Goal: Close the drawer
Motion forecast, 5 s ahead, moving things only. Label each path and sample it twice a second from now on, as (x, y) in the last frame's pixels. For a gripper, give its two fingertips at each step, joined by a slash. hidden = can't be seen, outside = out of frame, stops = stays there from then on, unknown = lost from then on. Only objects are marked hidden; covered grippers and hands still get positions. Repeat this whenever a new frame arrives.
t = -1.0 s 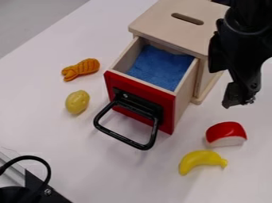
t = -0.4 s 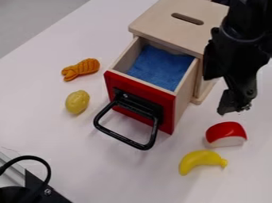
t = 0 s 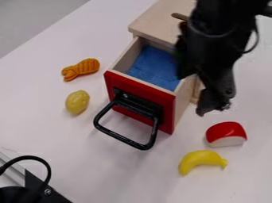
wooden drawer with red front: (150, 87) (150, 87) (150, 87) (151, 86) (155, 79) (160, 72) (164, 65) (171, 57) (176, 52) stops
black gripper: (180, 78)/(199, 114) (122, 88)/(151, 118) (95, 108)/(124, 130) (103, 110)/(132, 126) (113, 99)/(142, 114) (123, 89)/(153, 103) (133, 79)/(163, 92) (141, 71)/(171, 84) (145, 61)/(176, 74) (143, 46)/(174, 58) (142, 36)/(173, 49)

